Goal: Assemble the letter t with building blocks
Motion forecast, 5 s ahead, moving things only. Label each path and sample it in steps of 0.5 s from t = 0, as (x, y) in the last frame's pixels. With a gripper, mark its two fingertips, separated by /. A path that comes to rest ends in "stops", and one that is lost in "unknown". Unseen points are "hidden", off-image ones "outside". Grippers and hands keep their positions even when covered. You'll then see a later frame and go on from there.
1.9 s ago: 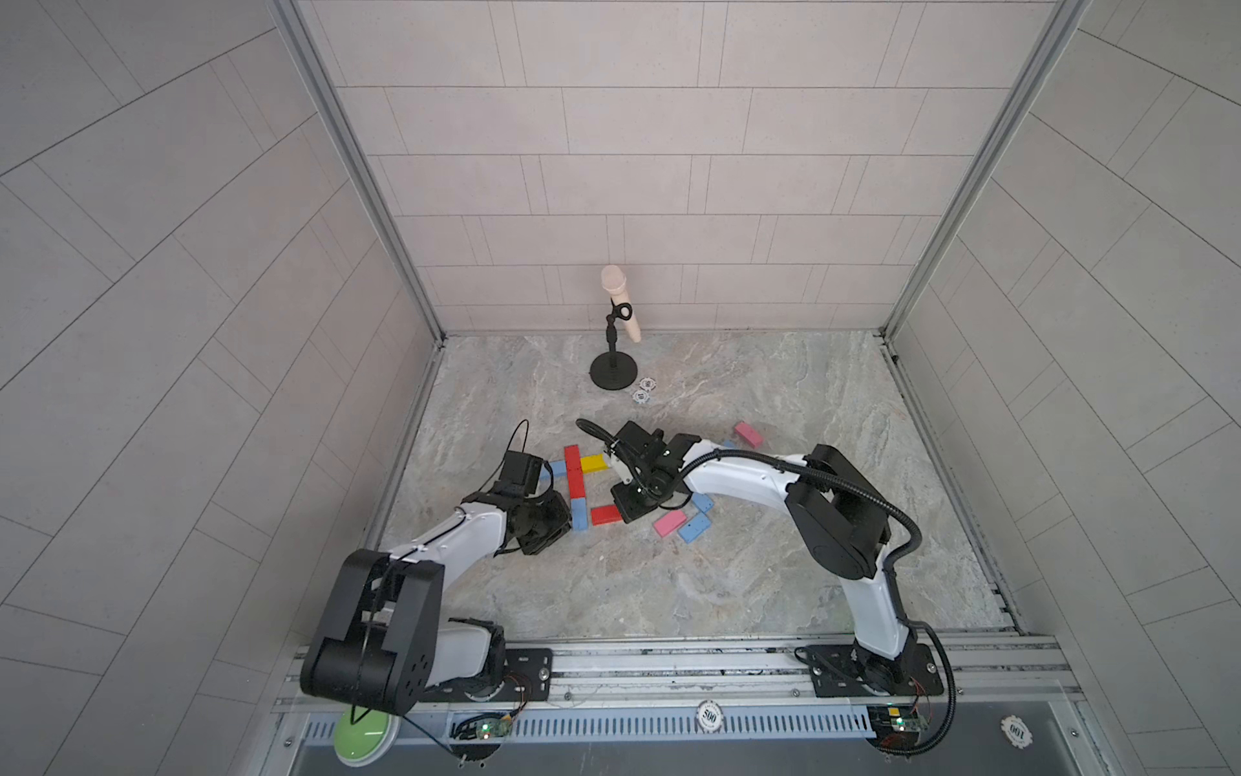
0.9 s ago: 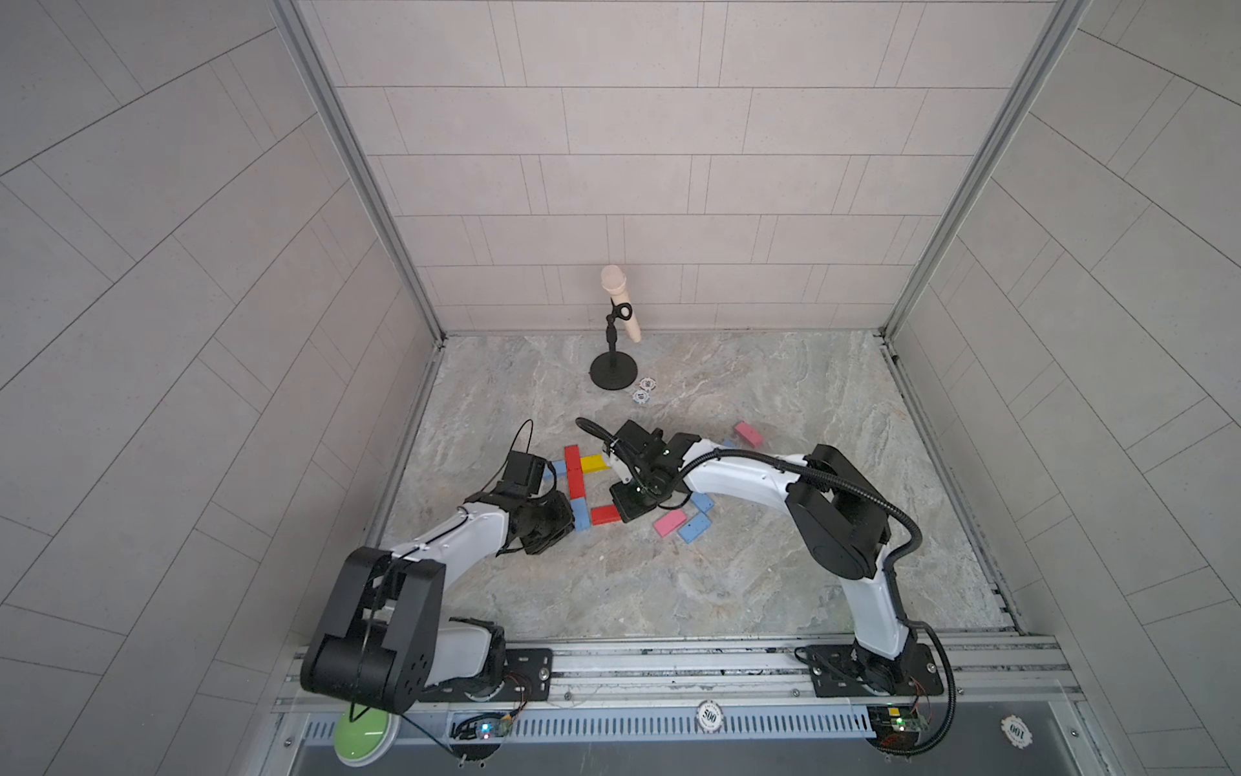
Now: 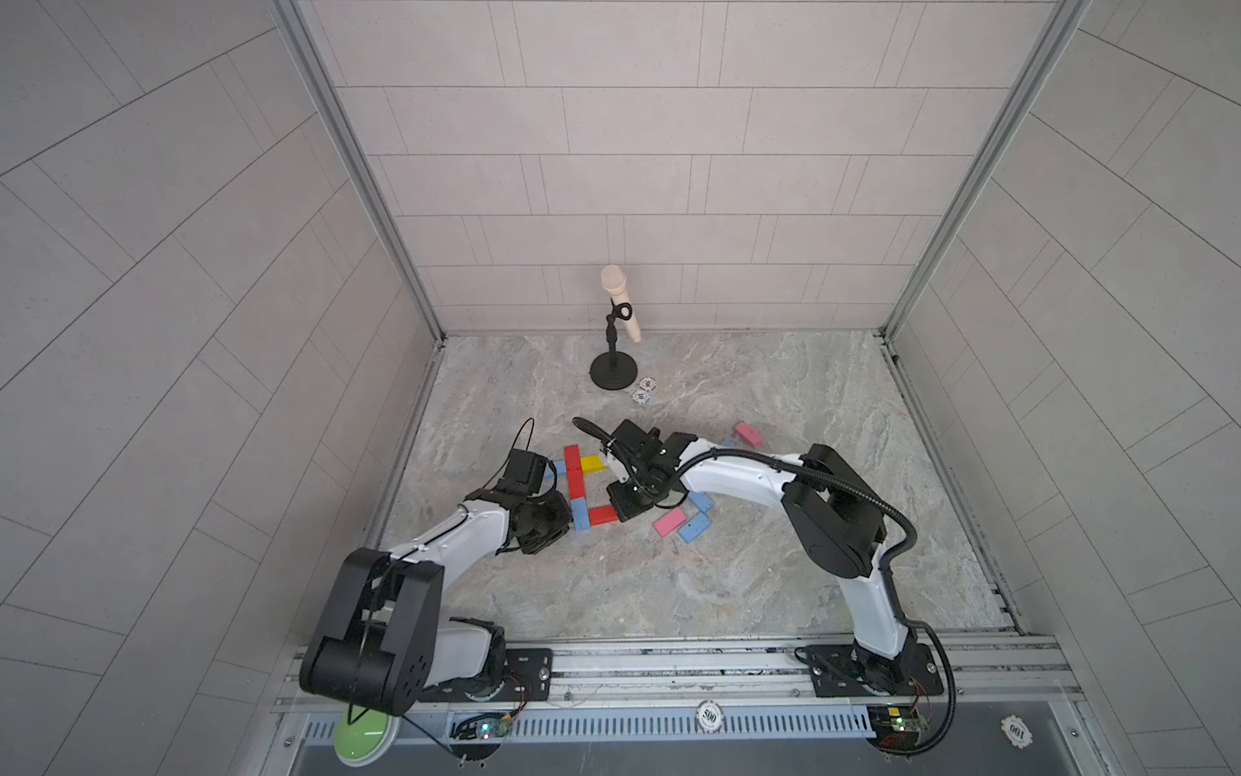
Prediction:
blue block: (698, 499) (698, 499) (698, 499) (698, 499) (698, 499) (698, 499) (698, 499) (698, 499) (698, 499) (689, 483) (671, 457)
left gripper: (570, 510)/(570, 520) (570, 510)/(570, 520) (561, 504)/(563, 514) (544, 450)/(556, 458) (537, 414)/(560, 414) (529, 424)/(556, 417) (511, 439)/(536, 428) (505, 443)/(529, 431) (502, 446)/(525, 435) stops
right gripper: (617, 510)/(620, 520) (617, 509)/(620, 519) (629, 501)/(634, 510) (671, 467)/(678, 480) (698, 470)/(713, 473) (693, 495)/(713, 487) (687, 503)/(707, 493) (688, 504)/(706, 495) (688, 504)/(706, 495) (680, 486)/(697, 479) (662, 457)/(681, 453)

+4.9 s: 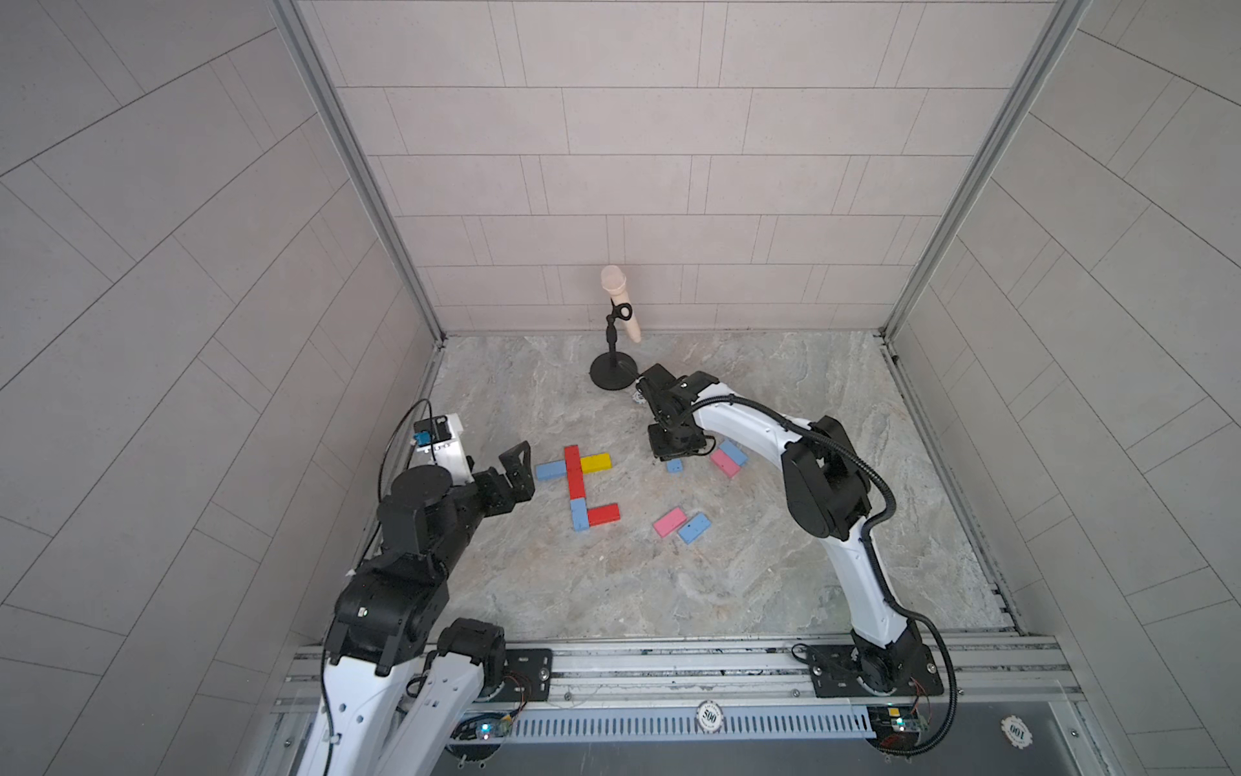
left gripper: (504, 454)/(527, 442) (505, 456)/(529, 445) (506, 458)/(529, 446) (508, 460)/(531, 448) (516, 452)/(539, 442) (526, 448)/(549, 441) (530, 449)/(554, 443) (529, 453)/(553, 448) stops
right gripper: (661, 458)/(681, 454) (664, 453)/(683, 449) (663, 450)/(686, 446) (661, 446)/(686, 442) (681, 485)/(700, 487) (665, 504)/(684, 517) (658, 514)/(676, 533) (660, 514)/(676, 533) (661, 513)/(675, 530) (662, 511)/(676, 528) (662, 493)/(675, 510)

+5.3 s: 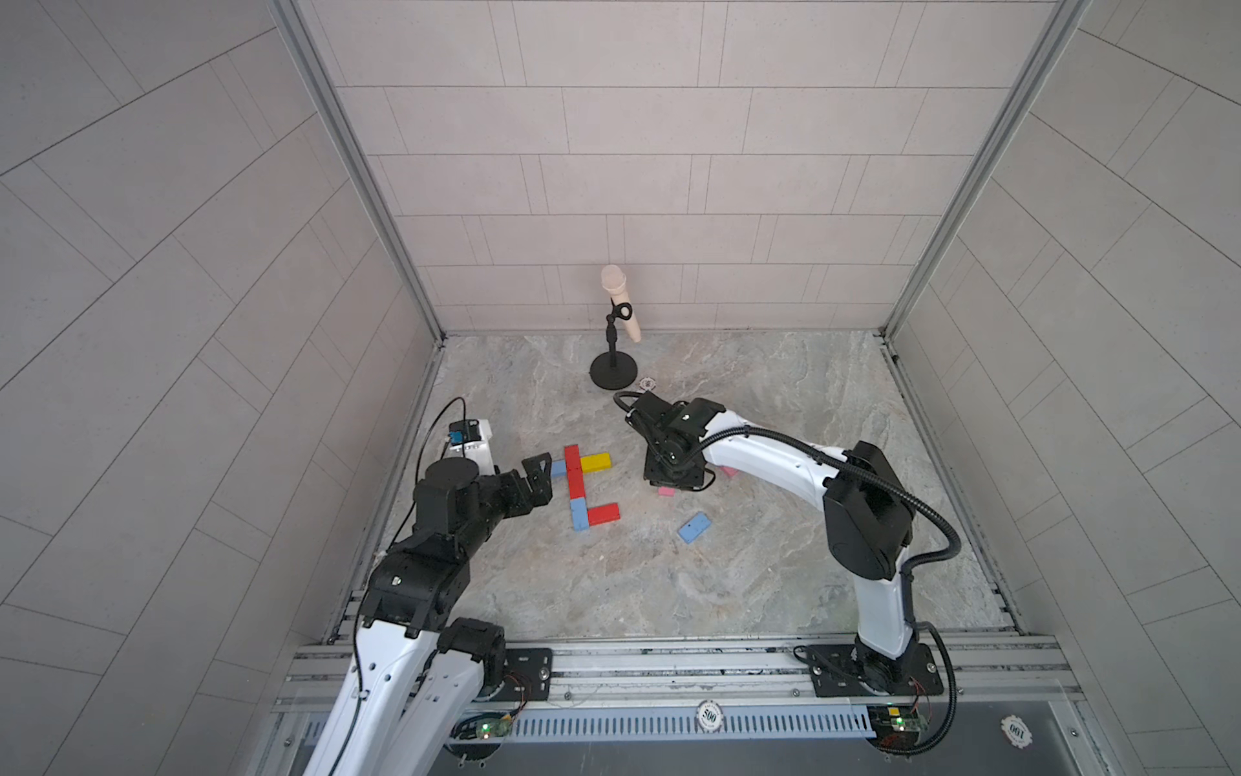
pink block: (669, 483) hidden hidden hidden hidden hidden hidden hidden hidden (654, 454) (654, 454)
right gripper: (661, 473)/(673, 489) (657, 460)/(665, 477) (652, 450)/(655, 468) (650, 450)/(652, 468) (651, 449)/(653, 466) (652, 448)/(654, 466) (653, 447)/(655, 466) (653, 445)/(655, 466) (663, 438)/(666, 459) (705, 426)/(714, 440) (692, 450)/(700, 461)

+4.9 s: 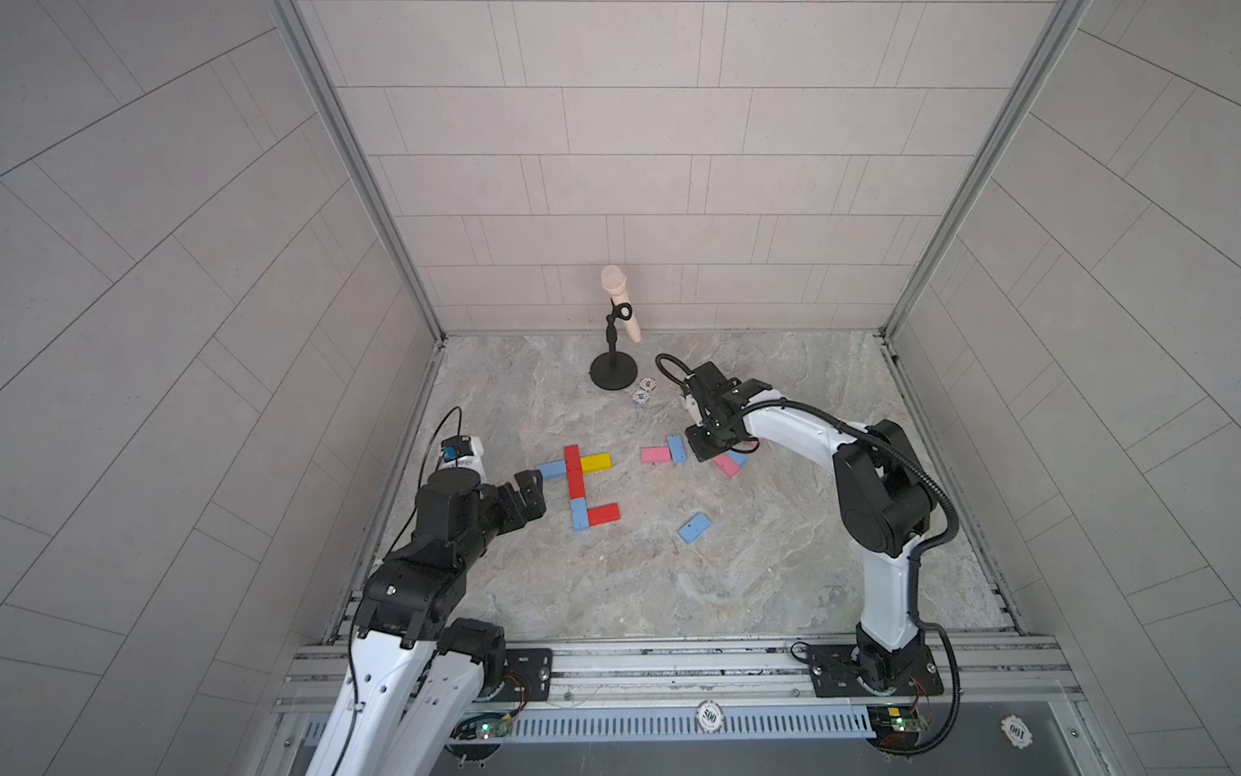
right gripper: (694, 448)/(702, 460) (685, 456)/(692, 466) (681, 457)/(689, 467) (679, 458)/(686, 468) (678, 458)/(686, 468) (677, 458)/(685, 468) (680, 458)/(688, 468) (721, 446)/(734, 444) (725, 465)/(742, 455) stops

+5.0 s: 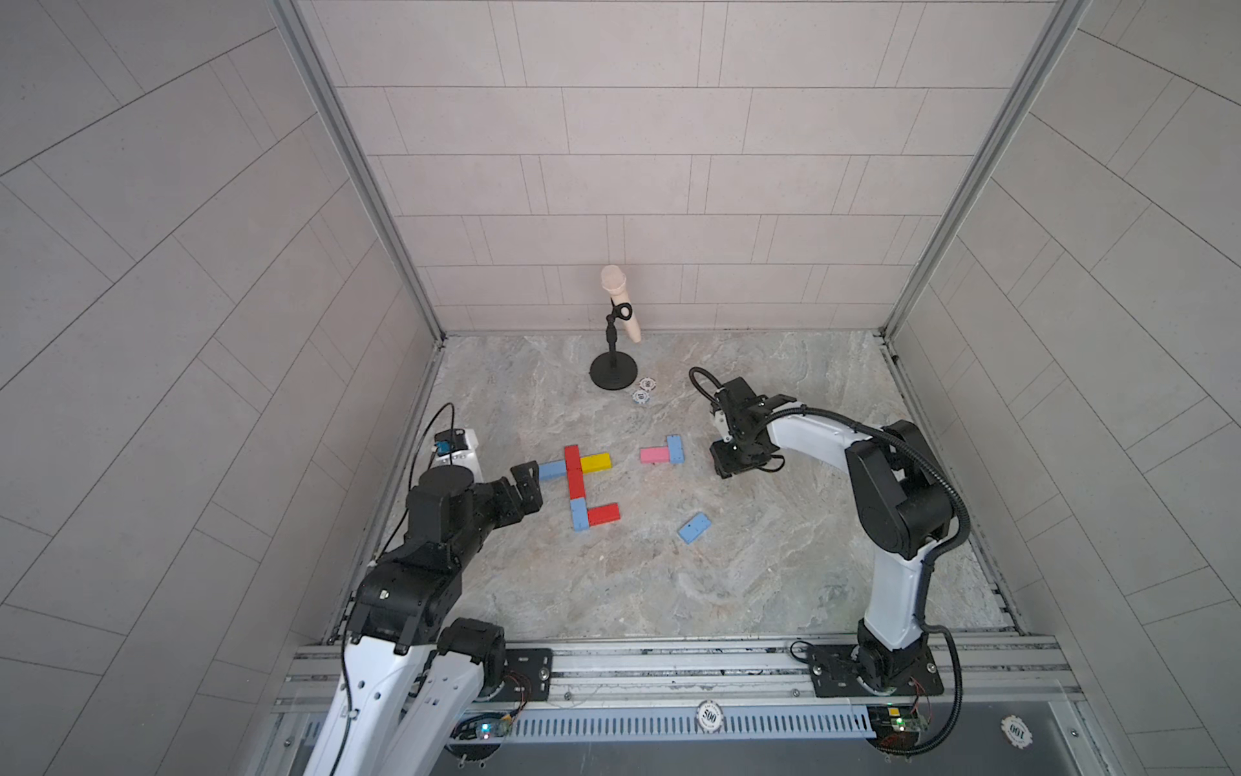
pink block: hidden (727, 462) hidden hidden hidden hidden (702, 450) stops
right gripper: (717, 469)/(735, 460) (719, 468)/(735, 456) (719, 463)/(731, 450) (719, 459)/(727, 445) (719, 456)/(723, 440) (709, 458)/(710, 441) (704, 460)/(704, 442) stops

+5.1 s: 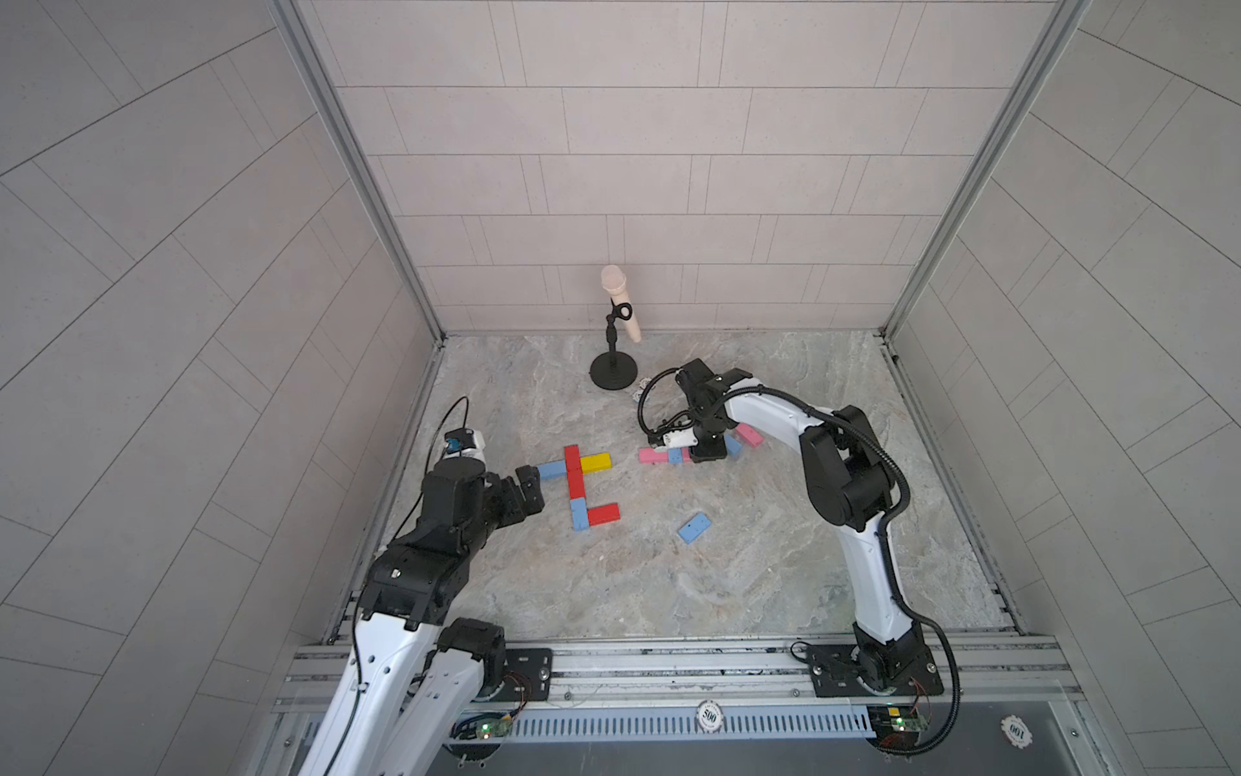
left gripper: (516, 469)/(535, 466) (515, 470)/(534, 466) (514, 470)/(533, 466) (520, 464)/(540, 460) (532, 457)/(554, 454) (552, 462)/(578, 456) (557, 489)/(587, 476) (553, 497)/(582, 487) stops
right gripper: (700, 462)/(700, 444) (700, 470)/(700, 440) (715, 448)/(704, 421) (729, 431)/(712, 408) (728, 449)/(718, 426) (713, 499)/(706, 473) (702, 531)/(682, 509) (700, 537)/(679, 514) stops

